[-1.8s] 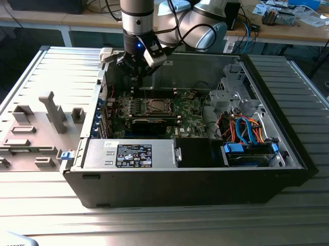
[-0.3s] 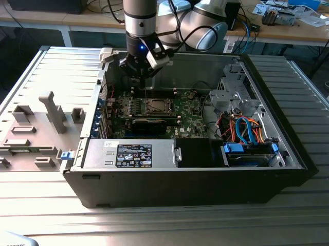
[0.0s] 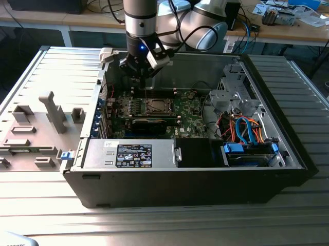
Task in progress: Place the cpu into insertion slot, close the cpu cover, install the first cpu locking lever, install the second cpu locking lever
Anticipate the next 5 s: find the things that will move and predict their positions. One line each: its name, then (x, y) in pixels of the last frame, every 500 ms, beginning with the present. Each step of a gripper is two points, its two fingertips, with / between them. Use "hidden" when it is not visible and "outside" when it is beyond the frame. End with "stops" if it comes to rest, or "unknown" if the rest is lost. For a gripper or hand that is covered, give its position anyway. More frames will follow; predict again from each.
metal CPU locking lever: (145, 91) (146, 91) (147, 91) (147, 91) (152, 92) (156, 93) stops

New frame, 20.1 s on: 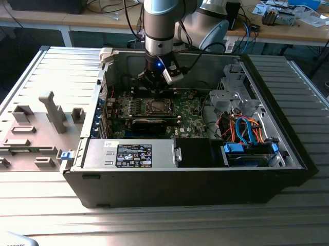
gripper: (157, 98)/(157, 98) (158, 98)/(157, 98) (158, 98)/(158, 98) (159, 98)/(159, 98) (161, 97)/(160, 97) (162, 97)/(162, 97) (163, 96)/(163, 96) (163, 92)/(163, 92) (163, 90)/(163, 90) stops

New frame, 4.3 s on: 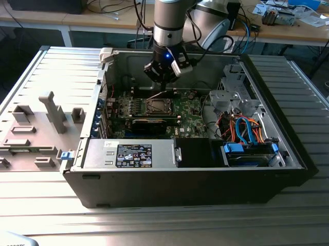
gripper: (163, 90)/(163, 90) (163, 90)/(162, 90) (160, 91)/(160, 91) (155, 91)/(154, 91) (153, 91)/(153, 91) (153, 93)/(153, 93) (160, 98)/(160, 98) stops

